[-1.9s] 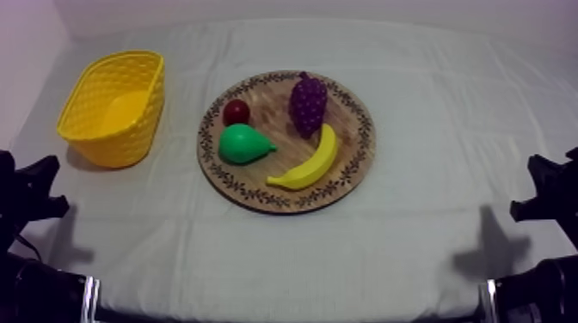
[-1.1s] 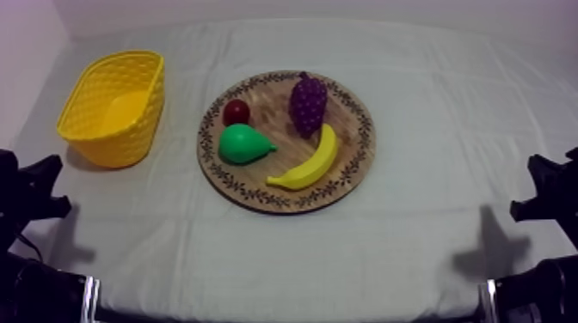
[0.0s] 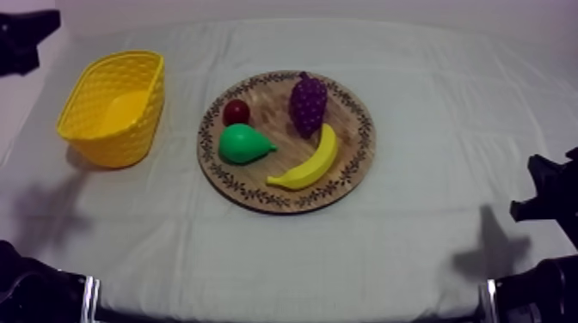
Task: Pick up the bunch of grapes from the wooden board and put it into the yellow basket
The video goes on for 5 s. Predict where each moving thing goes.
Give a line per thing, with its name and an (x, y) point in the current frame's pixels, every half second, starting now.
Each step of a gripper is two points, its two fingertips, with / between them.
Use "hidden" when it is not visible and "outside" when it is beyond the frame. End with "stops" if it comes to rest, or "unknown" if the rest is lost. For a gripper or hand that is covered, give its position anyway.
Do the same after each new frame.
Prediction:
robot's left gripper: (50, 24)/(50, 24) outside outside outside outside (308, 14)/(308, 14) (296, 32)/(296, 32) (294, 54)/(294, 54) (289, 61)/(289, 61) (266, 68)/(308, 63) (254, 69)/(322, 62)

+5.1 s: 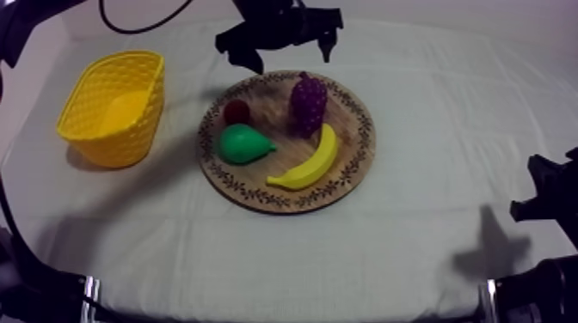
purple bunch of grapes: (308, 106) (308, 106) (308, 106) (308, 106) (309, 106) (307, 105) (302, 103) (300, 102) (284, 84) (256, 79) (192, 68)
robot's left gripper: (255, 72)/(323, 65) (258, 88)/(319, 84) (268, 94)/(326, 93) (278, 98)/(334, 97) (275, 106)/(328, 104) (273, 108)/(323, 106) (279, 107)/(316, 105) (280, 103)/(317, 102) (266, 88)/(304, 89) (243, 66)/(285, 72) (185, 70)/(225, 76)

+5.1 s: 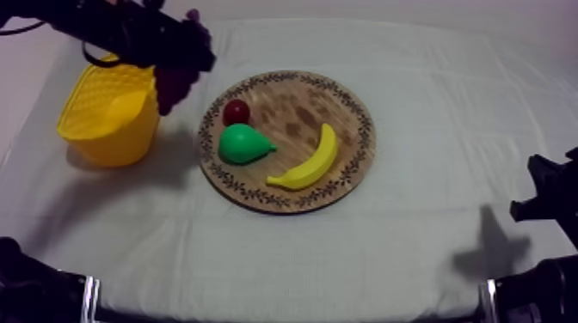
purple bunch of grapes: (180, 66) (146, 61) (112, 57) (103, 80) (109, 95) (122, 105) (129, 107) stops
robot's left gripper: (169, 66)/(209, 70) (102, 54)/(139, 49) (91, 51)/(126, 42) (91, 80)/(125, 73) (99, 97)/(131, 91) (102, 96)/(136, 91) (96, 94)/(143, 87) (84, 95)/(124, 89) (75, 123)/(94, 123) (76, 158)/(77, 159) (62, 163)/(62, 163)

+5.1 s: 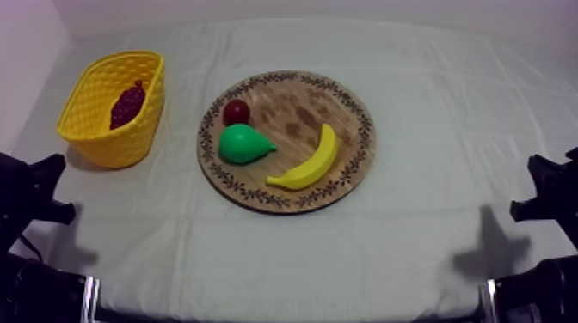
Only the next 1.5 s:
robot's left gripper: (58, 162)/(58, 162) (40, 158)/(40, 158) (35, 159)/(35, 159) (34, 161)/(34, 161)

